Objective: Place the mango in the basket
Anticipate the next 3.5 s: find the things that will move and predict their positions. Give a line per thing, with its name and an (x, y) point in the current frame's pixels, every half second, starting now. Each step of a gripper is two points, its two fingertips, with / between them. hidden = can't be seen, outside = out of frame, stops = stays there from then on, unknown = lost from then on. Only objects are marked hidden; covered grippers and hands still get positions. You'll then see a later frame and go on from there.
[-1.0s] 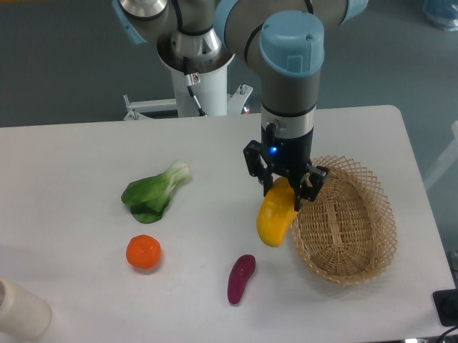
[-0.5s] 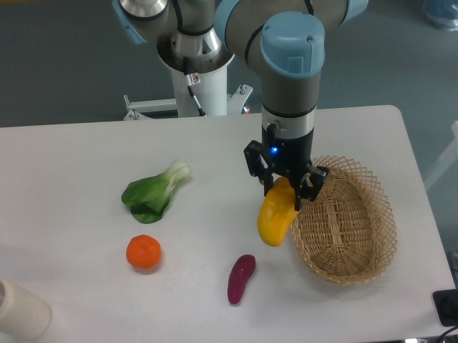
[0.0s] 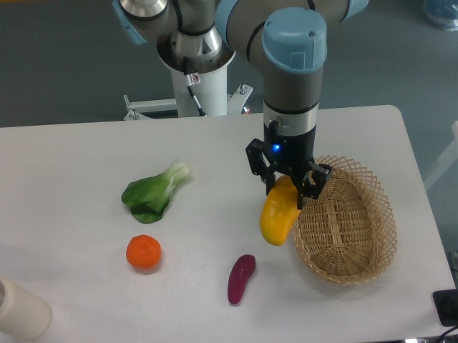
yellow mango: (280, 210) (313, 197) (341, 178) (336, 194) (318, 195) (318, 198) (322, 198) (324, 197)
gripper: (297, 203)/(275, 194) (327, 192)/(307, 182) (358, 171)/(339, 161) (350, 191)/(332, 182) (331, 190)/(314, 181) (334, 195)/(315, 184) (344, 196)/(312, 179) (357, 195)/(321, 177)

